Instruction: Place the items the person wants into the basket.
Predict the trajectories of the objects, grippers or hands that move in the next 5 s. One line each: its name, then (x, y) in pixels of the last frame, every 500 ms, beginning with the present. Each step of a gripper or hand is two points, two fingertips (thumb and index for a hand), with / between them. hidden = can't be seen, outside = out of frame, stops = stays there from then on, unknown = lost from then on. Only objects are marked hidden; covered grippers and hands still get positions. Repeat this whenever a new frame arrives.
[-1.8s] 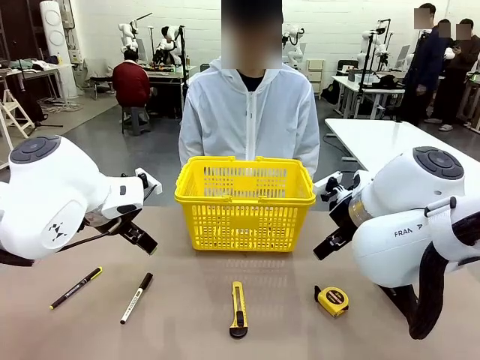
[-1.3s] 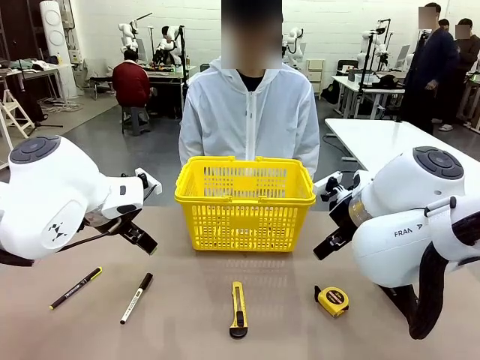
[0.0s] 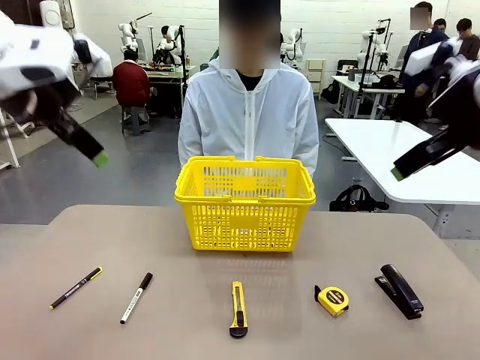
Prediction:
hand on the right: outside outside outside outside outside outside (389, 156)/(398, 156) (383, 174)/(395, 180) (378, 192)/(391, 205) (372, 210)/(388, 229) (366, 211)/(381, 231)
robot's left gripper: (102, 159)/(76, 136) (100, 149)/(73, 127) (56, 153)/(59, 143) outside outside outside stops
robot's right gripper: (439, 153)/(397, 174) (446, 148)/(402, 169) (468, 173)/(449, 178) outside outside outside outside outside outside (461, 208)/(421, 208) (443, 235)/(405, 239)

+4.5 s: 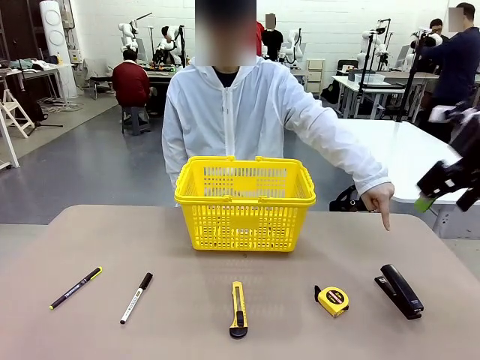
black stapler: (399, 292) (399, 292) (399, 292) (399, 292) (399, 292) (399, 292) (399, 292) (400, 293) (422, 276) (446, 213) (359, 152)
hand on the right: (372, 210)/(388, 229) (366, 211)/(381, 231) (365, 213)/(379, 232) (363, 214)/(377, 233) (360, 215)/(373, 230) (349, 212)/(358, 216) outside outside outside outside outside
robot's right gripper: (461, 208)/(421, 208) (443, 235)/(405, 239) (437, 241)/(400, 244) (429, 250)/(393, 254) (408, 267)/(375, 273) (411, 272)/(379, 278) (397, 283)/(390, 284) (395, 283)/(394, 283) (412, 274)/(401, 276) (452, 192)/(438, 197) (349, 133)/(340, 139)

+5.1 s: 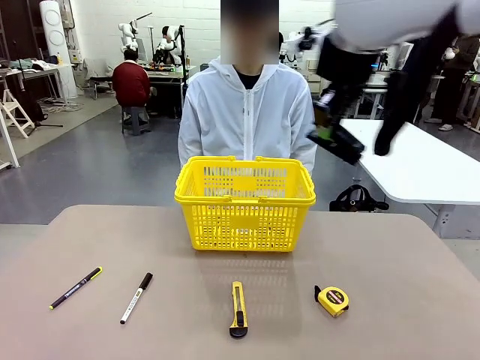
black stapler: (336, 141) (270, 142) (258, 168) (248, 191) (245, 203) (243, 225) (242, 229) stops
robot's right gripper: (328, 129)/(319, 135) (264, 135)/(258, 141) (251, 161)/(248, 166) (240, 191)/(238, 196) (240, 200)/(238, 206) (241, 188)/(236, 203) (241, 187)/(236, 202) (275, 139)/(260, 150) (422, 134)/(398, 142) outside/(471, 227) outside/(464, 225)

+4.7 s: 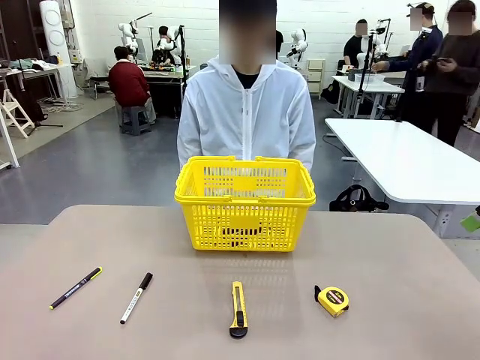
hand on the left: outside outside outside (162, 146)/(152, 150) (155, 223)/(145, 245) (157, 219)/(147, 241) (156, 220)/(145, 241) (158, 220)/(147, 242) stops
robot's left gripper: outside outside outside outside outside outside outside outside (100, 207)/(76, 200) (144, 244)/(111, 238) (142, 255)/(109, 248)
robot's right gripper: outside/(466, 226) outside/(465, 225) outside/(466, 225) outside outside outside outside stops

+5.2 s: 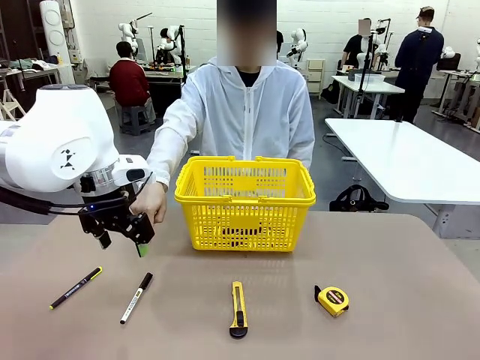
white marker with black cap: (137, 299) (137, 299) (137, 299) (137, 299) (137, 299) (139, 299) (139, 299) (121, 254) (149, 178) (197, 165) (217, 167)
robot's left gripper: (143, 254)/(109, 247) (144, 259)/(111, 251) (154, 293)/(121, 283) (154, 300)/(129, 294) (152, 295)/(138, 292) (150, 292)/(143, 291) (149, 292)/(143, 291) (134, 242)/(128, 240) (164, 173)/(159, 170) (218, 159)/(215, 156) (228, 174)/(226, 172)

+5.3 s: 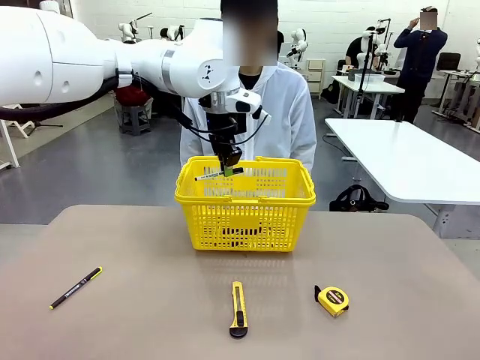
white marker with black cap: (219, 174) (223, 186) (226, 199) (228, 204) (228, 203) hidden hidden hidden hidden hidden hidden
robot's left gripper: (228, 175)/(226, 172) (228, 174)/(226, 172) (233, 200)/(231, 198) (237, 207)/(231, 197) (239, 203)/(231, 190) (238, 201)/(230, 187) (205, 165)/(193, 155) (138, 208)/(125, 195) (132, 218)/(118, 205) (132, 218)/(118, 204) (51, 183)/(49, 170)

